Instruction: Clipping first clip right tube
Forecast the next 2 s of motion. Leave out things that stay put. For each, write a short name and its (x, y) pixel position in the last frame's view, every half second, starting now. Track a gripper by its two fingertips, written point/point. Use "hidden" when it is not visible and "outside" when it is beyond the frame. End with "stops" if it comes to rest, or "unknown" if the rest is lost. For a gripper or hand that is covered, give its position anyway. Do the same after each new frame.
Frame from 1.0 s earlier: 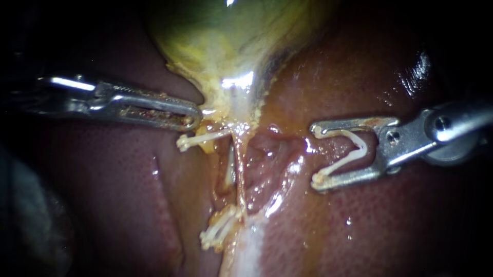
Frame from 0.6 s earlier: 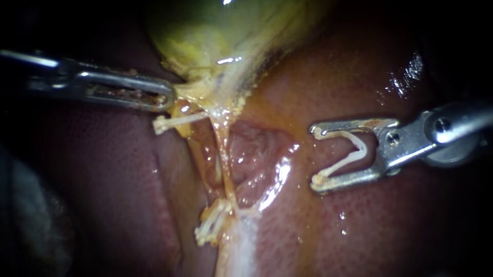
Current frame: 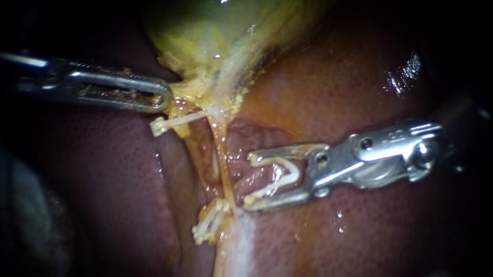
white surgical clip: (273, 177) (232, 190) (227, 211) (224, 217) (223, 216)
right gripper: (250, 155)/(243, 205) (210, 170)/(203, 219) (201, 191)/(196, 242) (196, 206)/(192, 240) (193, 212)/(191, 230)

